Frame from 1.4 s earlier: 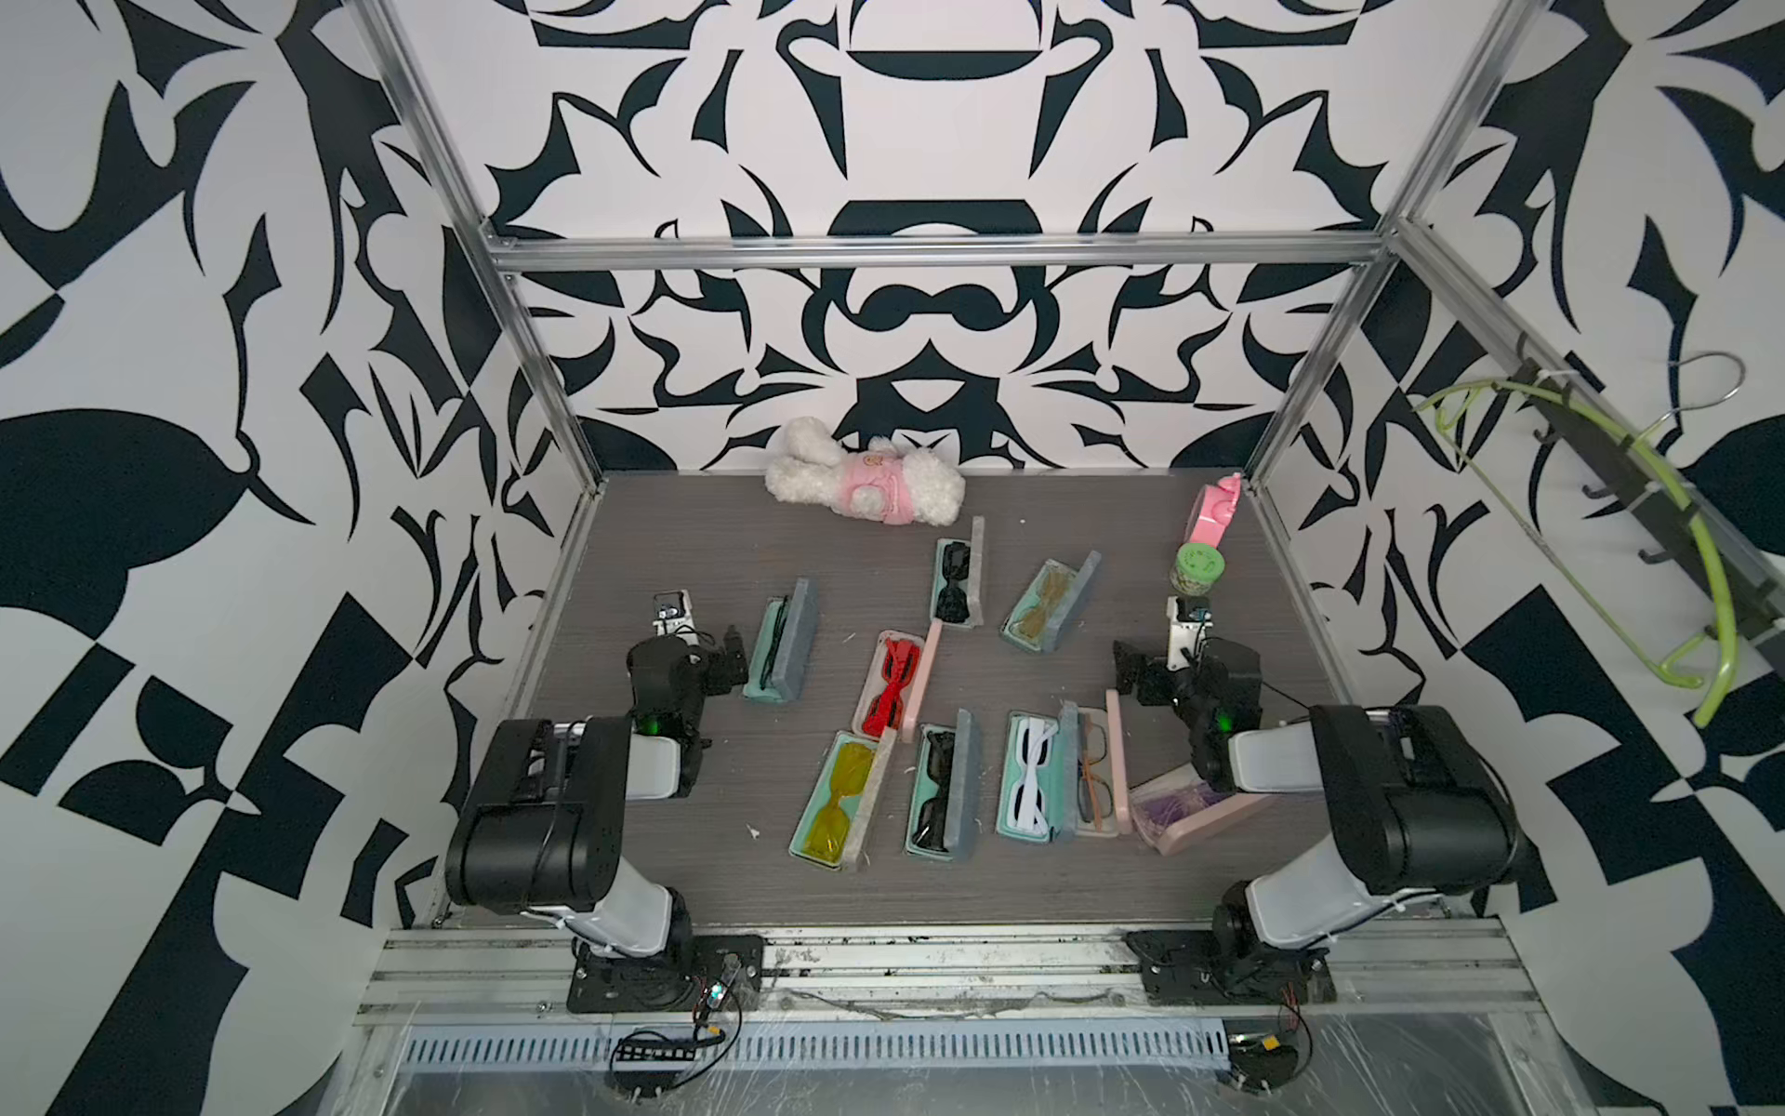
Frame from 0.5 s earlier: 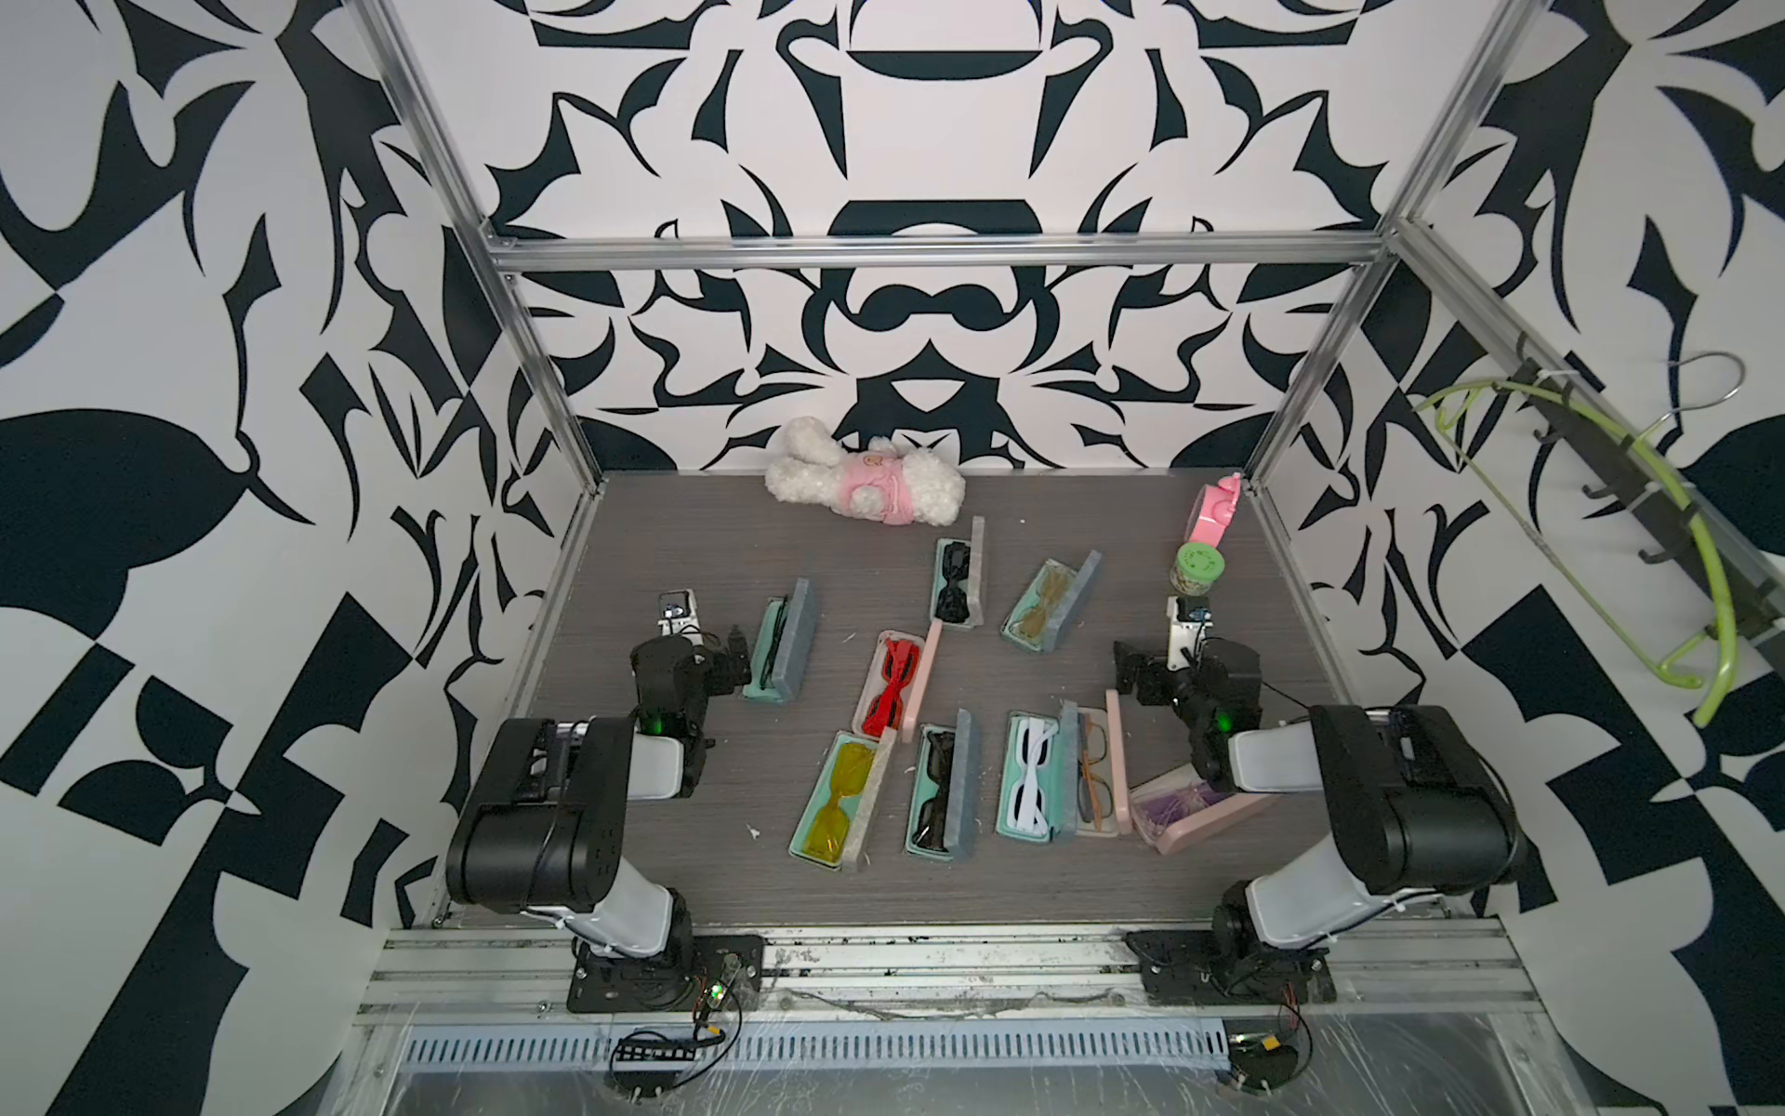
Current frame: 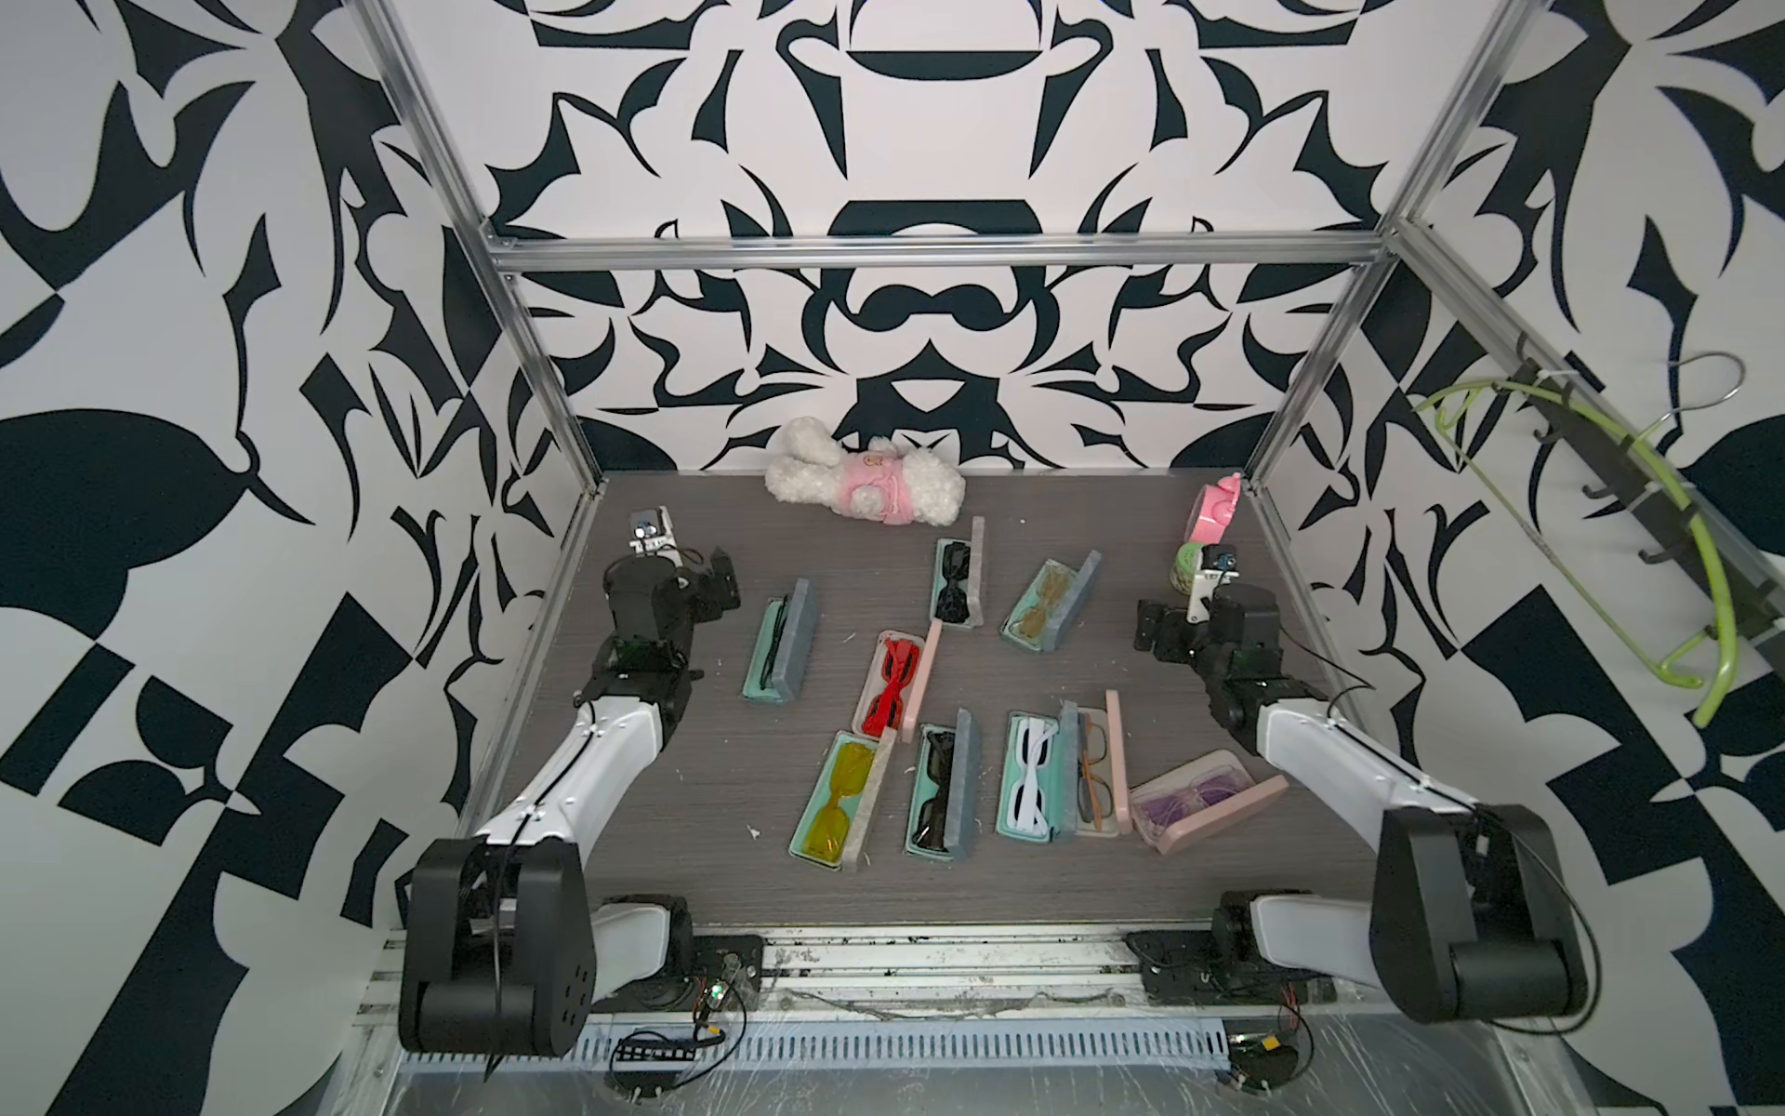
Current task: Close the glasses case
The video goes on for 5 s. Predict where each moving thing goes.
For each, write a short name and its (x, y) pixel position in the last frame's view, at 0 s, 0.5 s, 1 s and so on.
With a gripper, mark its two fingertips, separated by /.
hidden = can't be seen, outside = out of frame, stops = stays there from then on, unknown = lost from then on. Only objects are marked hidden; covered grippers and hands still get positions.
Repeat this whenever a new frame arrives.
left gripper: (722, 550)/(736, 600) (756, 599)/(769, 653) (790, 649)/(802, 705) (817, 697)/(828, 754) (817, 739)/(826, 787) (819, 778)/(808, 823) (817, 791)/(803, 835) (815, 797)/(801, 842) stops
right gripper: (1143, 600)/(1138, 647) (1108, 640)/(1110, 689) (1072, 680)/(1082, 731) (1029, 720)/(1045, 772) (956, 762)/(967, 812) (874, 793)/(895, 843) (853, 798)/(869, 842) (850, 796)/(865, 839) (845, 788)/(858, 828) (842, 770)/(858, 806) (849, 749)/(868, 783)

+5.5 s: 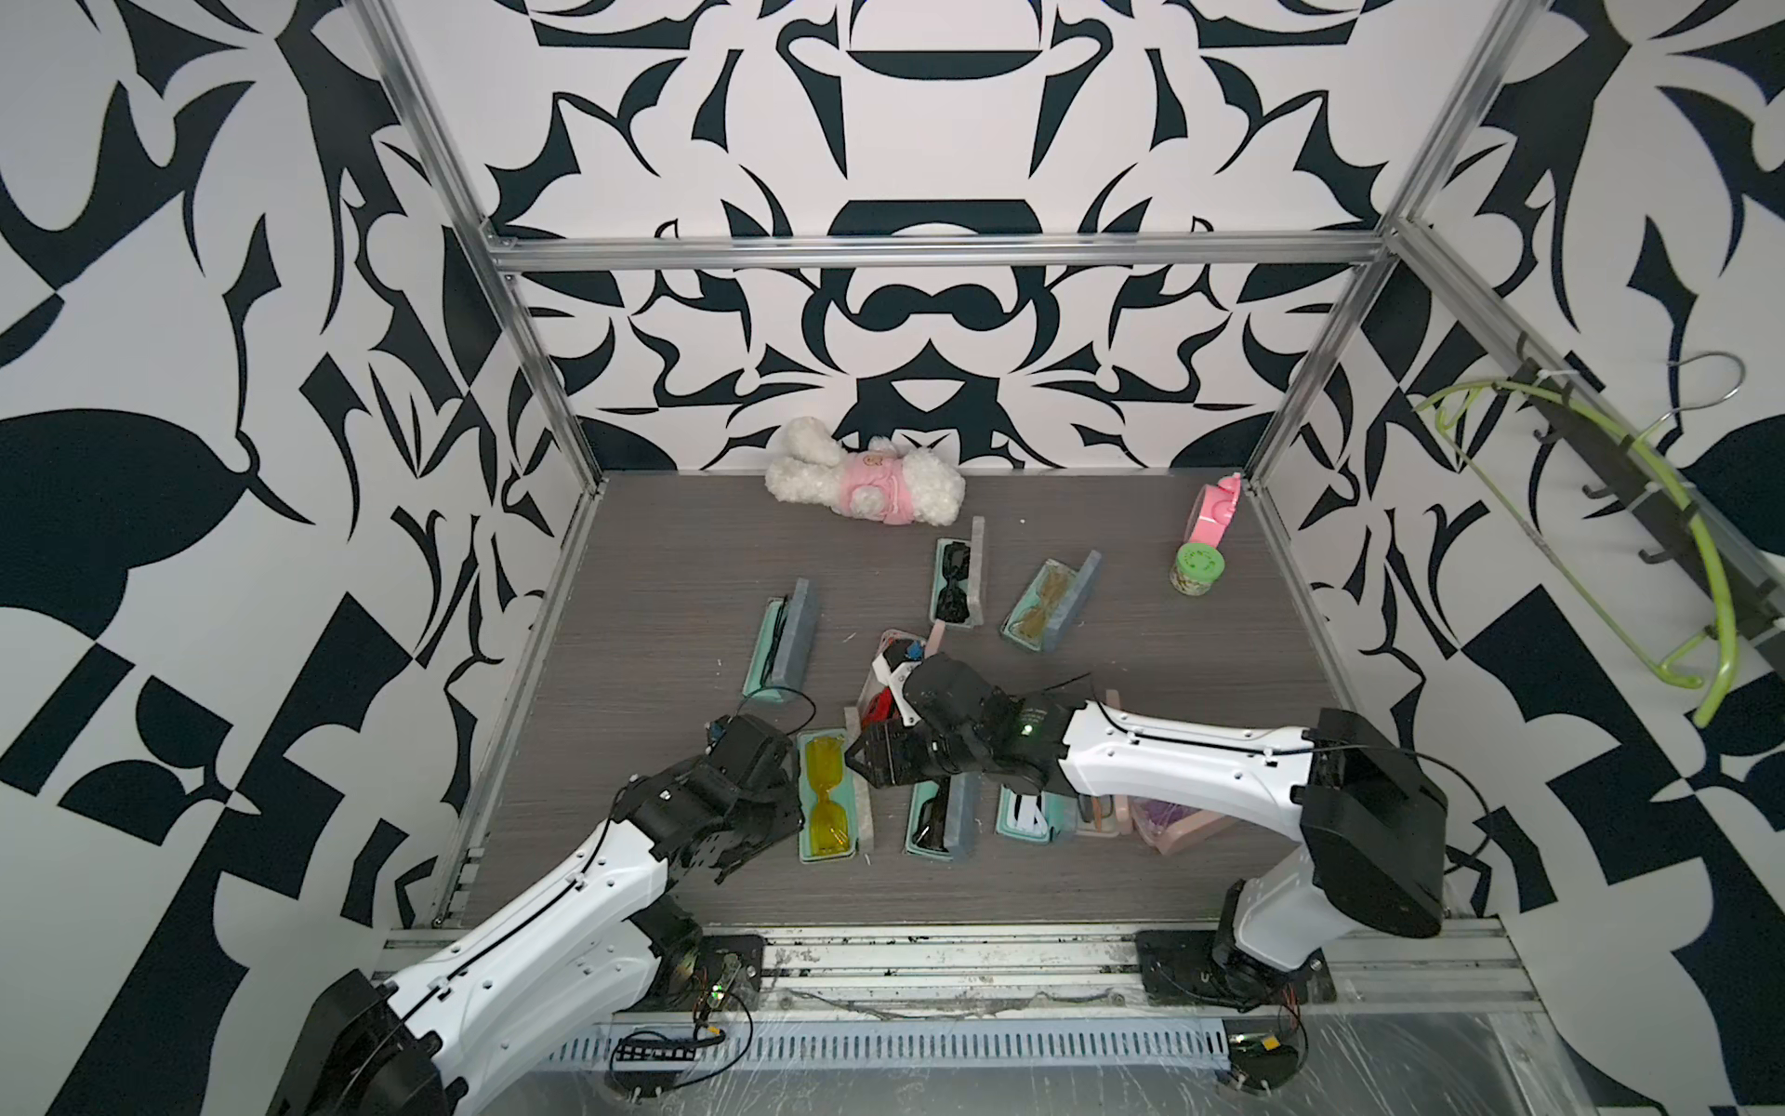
right gripper: (848, 751)/(870, 784) (853, 762)/(876, 792) (859, 764)/(879, 795) (856, 764)/(876, 794) (853, 764)/(873, 792) (850, 764)/(871, 792) (846, 764)/(868, 792) (838, 767)/(861, 792) (826, 778)/(848, 801) (813, 785)/(838, 809) (810, 775)/(836, 805)

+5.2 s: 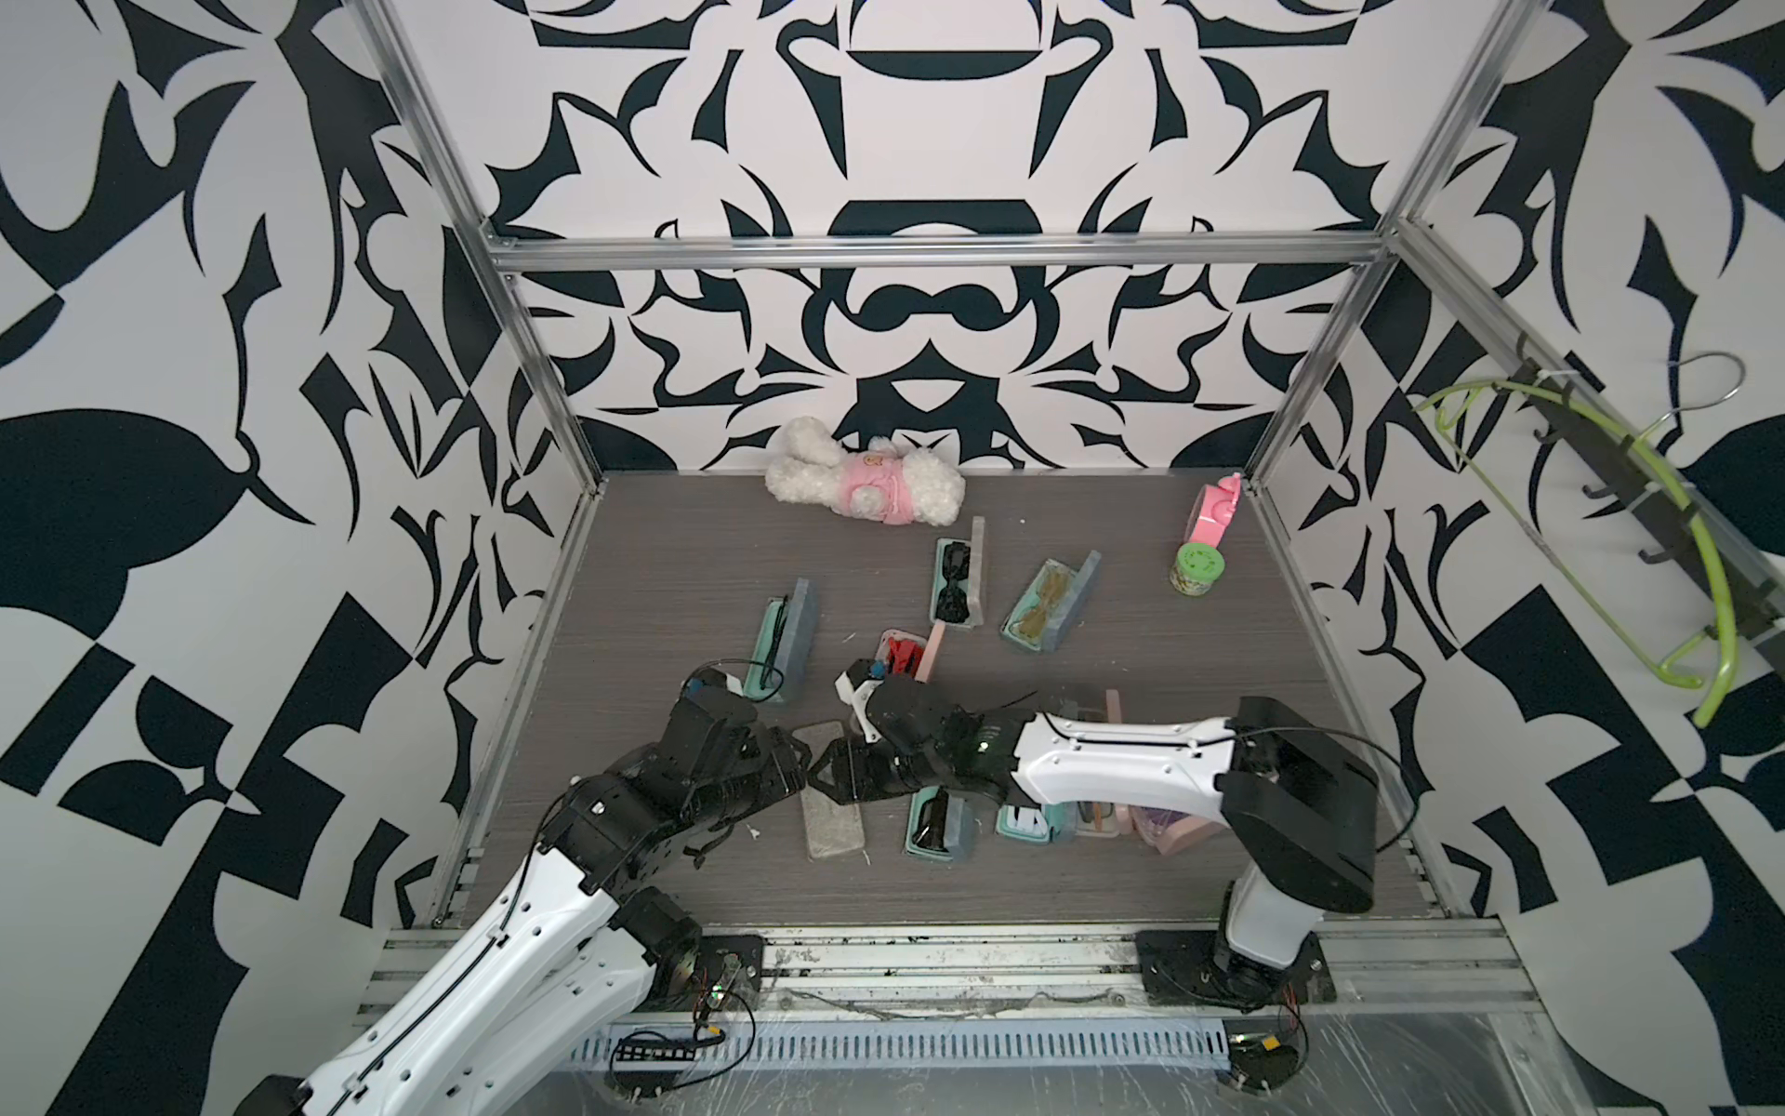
left gripper: (809, 745)/(803, 784) (838, 741)/(839, 777) (873, 748)/(877, 781) (886, 763)/(884, 797) (893, 777)/(889, 808) (908, 785)/(905, 818) stops
right gripper: (812, 767)/(837, 801) (881, 755)/(902, 796) (951, 754)/(967, 801) (948, 774)/(965, 814) (946, 783)/(966, 818) (949, 787)/(968, 821) (949, 790)/(967, 823) (942, 790)/(962, 822) stops

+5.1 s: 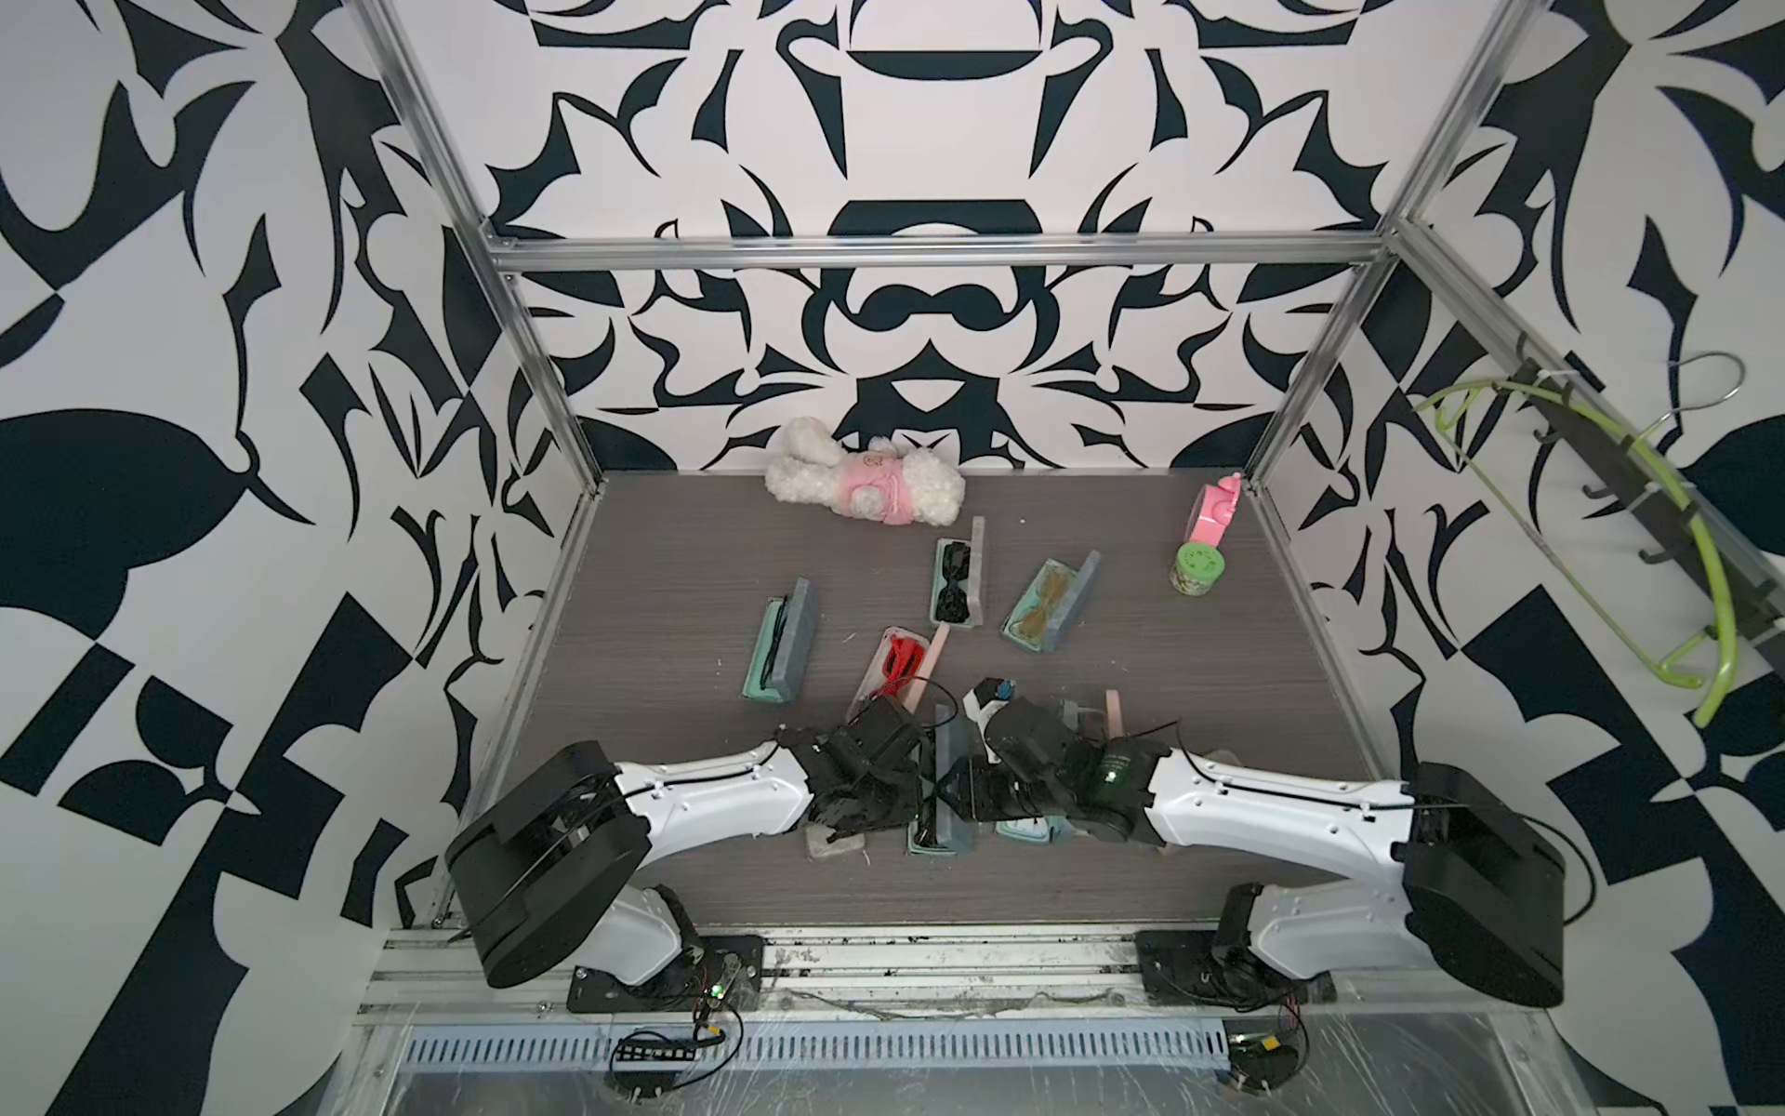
right gripper: (934, 787)/(957, 817) (932, 785)/(954, 817) (929, 784)/(951, 817) (926, 784)/(948, 817) (925, 785)/(945, 817) (923, 787)/(943, 817) (923, 787)/(943, 817) (926, 773)/(943, 815) (929, 756)/(943, 798) (919, 736)/(933, 778) (909, 732)/(924, 777)

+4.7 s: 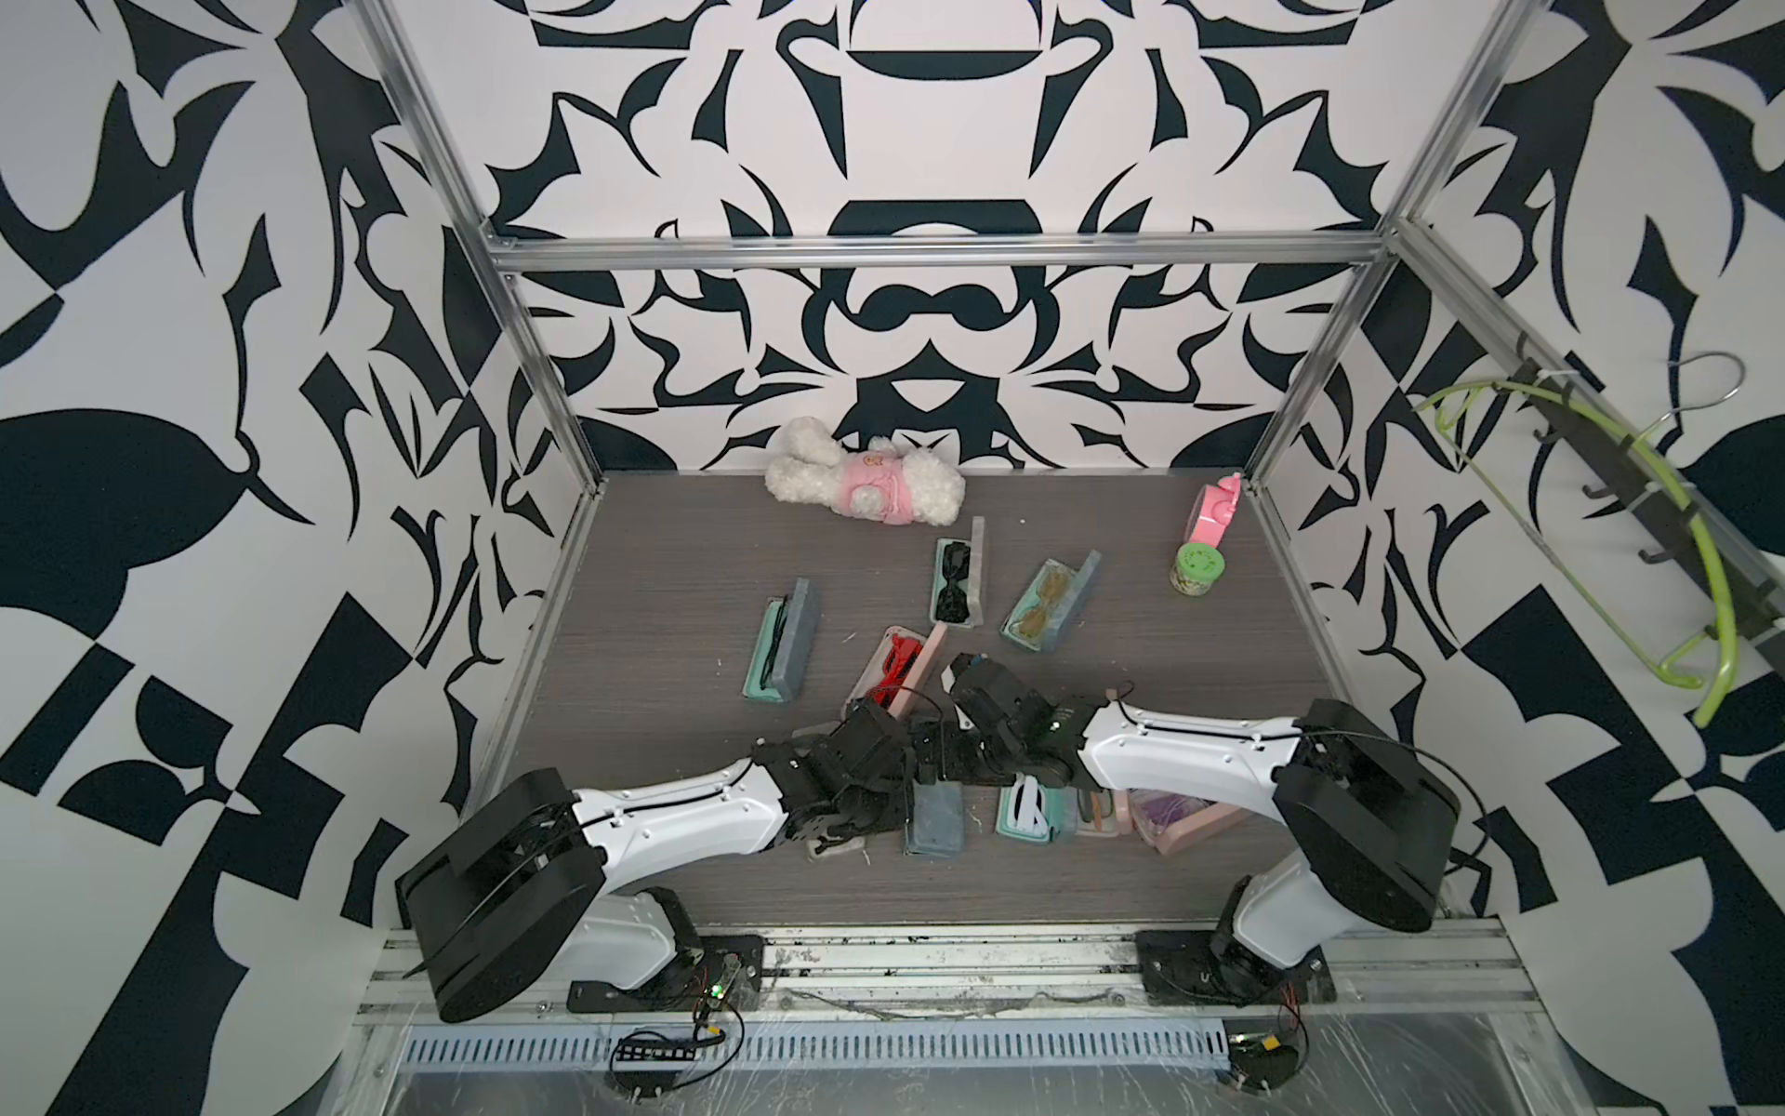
blue-gray case with black glasses: (937, 787) (932, 787) (929, 781) (926, 790) (926, 790) (926, 790) (912, 792) (891, 795) (870, 798) stops
left gripper: (909, 790)/(904, 826) (906, 790)/(901, 826) (901, 784)/(898, 820) (895, 778)/(892, 817) (883, 770)/(878, 815) (867, 771)/(862, 820) stops
right gripper: (915, 734)/(929, 778) (904, 731)/(920, 776) (898, 731)/(915, 776) (896, 734)/(912, 776) (904, 740)/(914, 782) (920, 770)/(928, 812) (913, 788)/(923, 828) (893, 794)/(906, 831) (873, 800)/(889, 834) (868, 800)/(885, 837) (885, 786)/(902, 831)

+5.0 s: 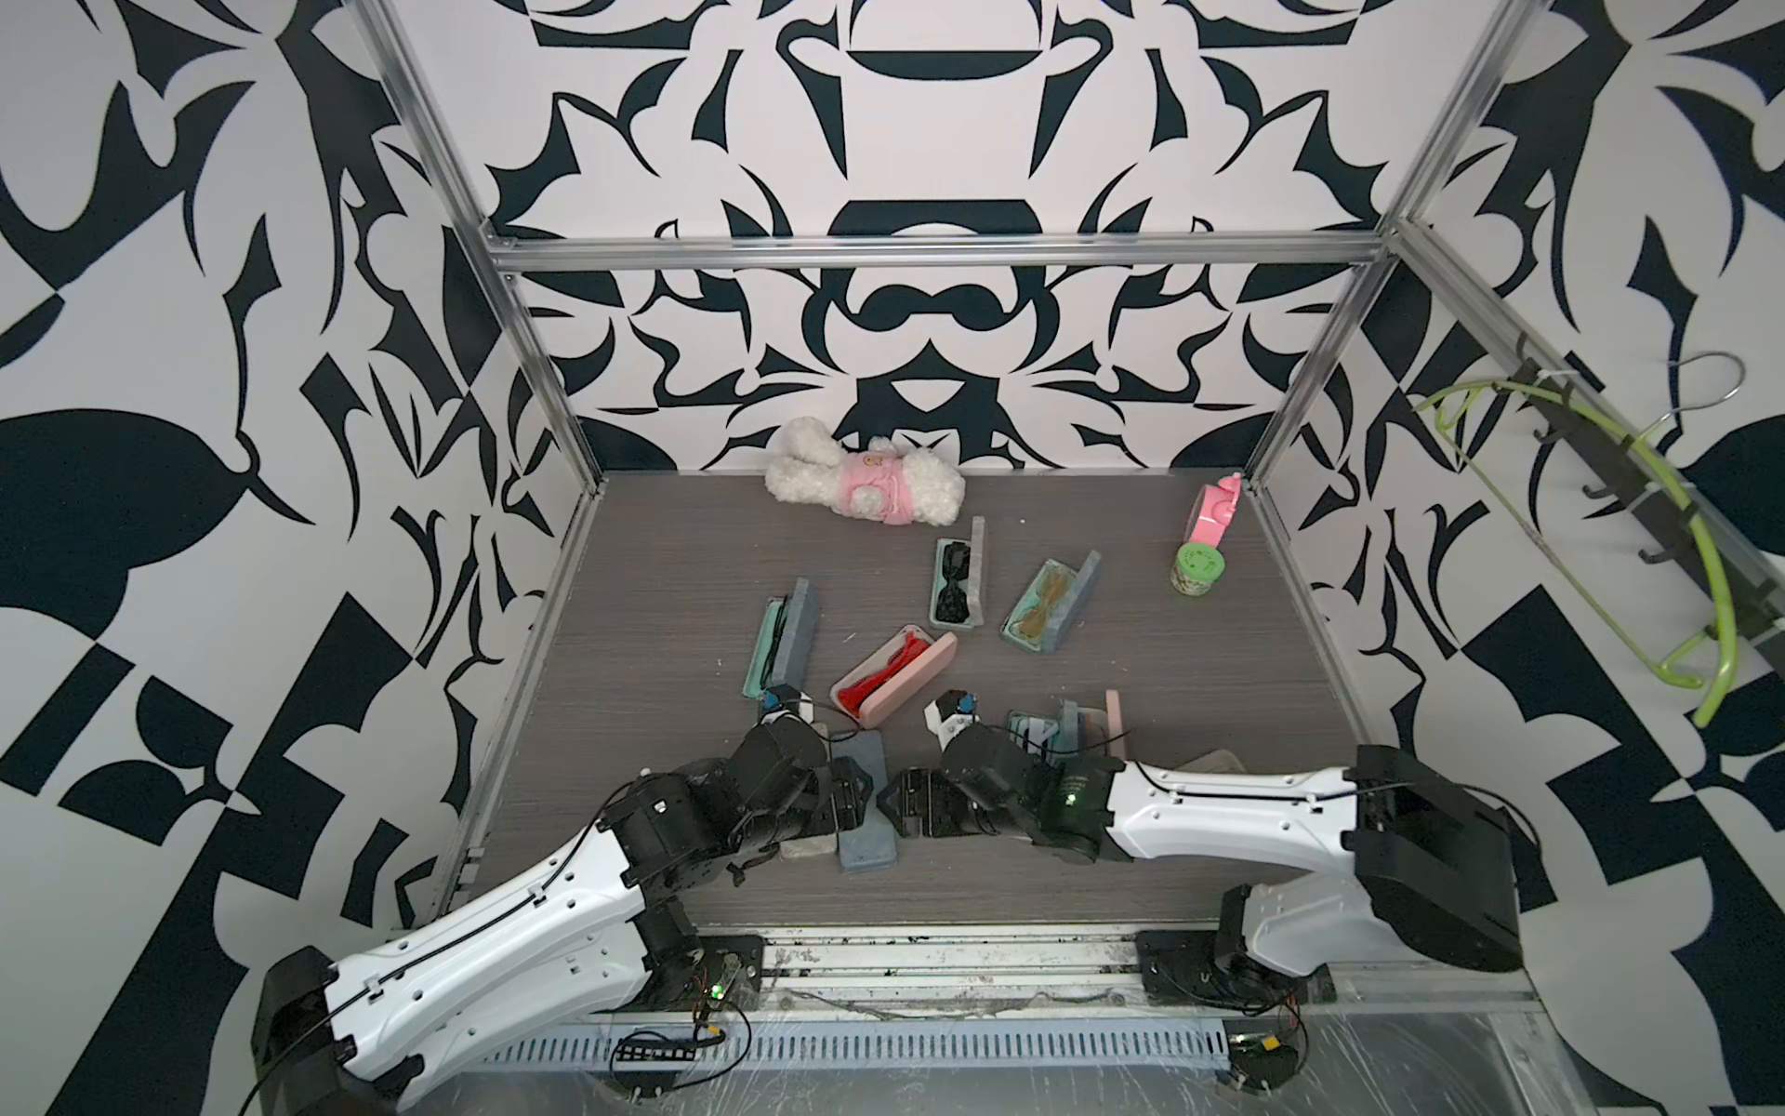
teal case with white glasses: (1038, 776) (1038, 776) (1038, 776) (1038, 776) (1038, 776) (1038, 776) (1038, 776) (1038, 776) (1029, 778) (1009, 781) (989, 783)
left gripper: (867, 770)/(862, 820) (895, 745)/(890, 798) (933, 739)/(930, 792) (971, 738)/(971, 791) (992, 743)/(989, 791) (1013, 746)/(1006, 790) (1023, 748)/(1014, 790) (1022, 748)/(1013, 790) (1013, 752)/(1004, 794) (994, 758)/(986, 800) (975, 763)/(967, 805)
right gripper: (881, 787)/(898, 831) (943, 773)/(962, 826) (1012, 770)/(1032, 826) (1070, 769)/(1090, 828) (1075, 778)/(1094, 833) (1080, 786)/(1097, 838) (1080, 790)/(1099, 842) (1067, 788)/(1087, 838) (1056, 783)/(1076, 835) (1039, 779)/(1058, 830) (1014, 774)/(1033, 820)

